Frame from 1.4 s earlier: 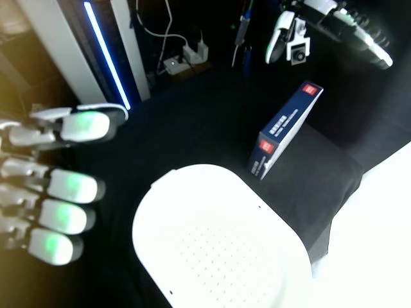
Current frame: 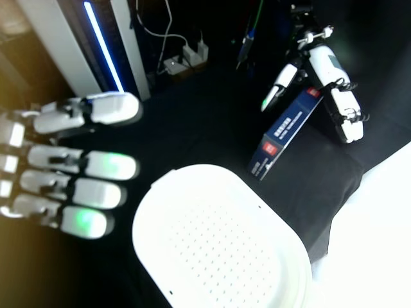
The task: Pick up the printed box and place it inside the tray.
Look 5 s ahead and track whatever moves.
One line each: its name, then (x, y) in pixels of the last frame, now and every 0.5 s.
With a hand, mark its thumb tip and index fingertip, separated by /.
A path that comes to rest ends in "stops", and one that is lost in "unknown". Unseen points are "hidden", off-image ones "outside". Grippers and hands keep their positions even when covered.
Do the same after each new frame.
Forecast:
printed blue and white box: (286, 133) (285, 129) (294, 103) (262, 61) (226, 88) (213, 100) (214, 104) (215, 112) (194, 147) (173, 182) (190, 212)
left robot hand: (122, 103)/(139, 107) (123, 103)/(139, 107) (129, 104)/(140, 108) (137, 94)/(172, 83) (159, 87)/(237, 67) (169, 89)/(254, 79) (188, 100)/(235, 111) (180, 103)/(226, 118) (170, 135)/(210, 149) (161, 167)/(194, 179) (156, 170)/(234, 178)
right robot hand: (263, 110)/(347, 141) (281, 104)/(299, 128) (291, 71)/(313, 99) (277, 37)/(289, 55) (253, 62)/(253, 85) (237, 72)/(240, 96) (231, 67)/(258, 98) (198, 33)/(345, 92) (204, 23)/(341, 70) (211, 13)/(336, 49) (215, 13)/(331, 38)

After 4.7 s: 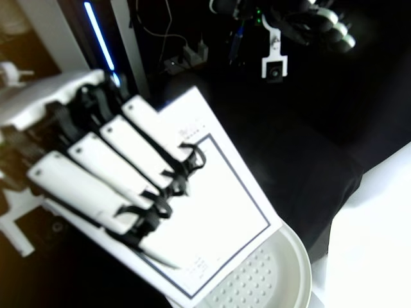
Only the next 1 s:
printed blue and white box: (164, 196) (207, 223) (249, 267)
left robot hand: (157, 180)/(187, 191) (155, 164)/(266, 169) (157, 158)/(281, 161)
right robot hand: (213, 9)/(334, 40) (215, 15)/(330, 36) (217, 20)/(325, 37)

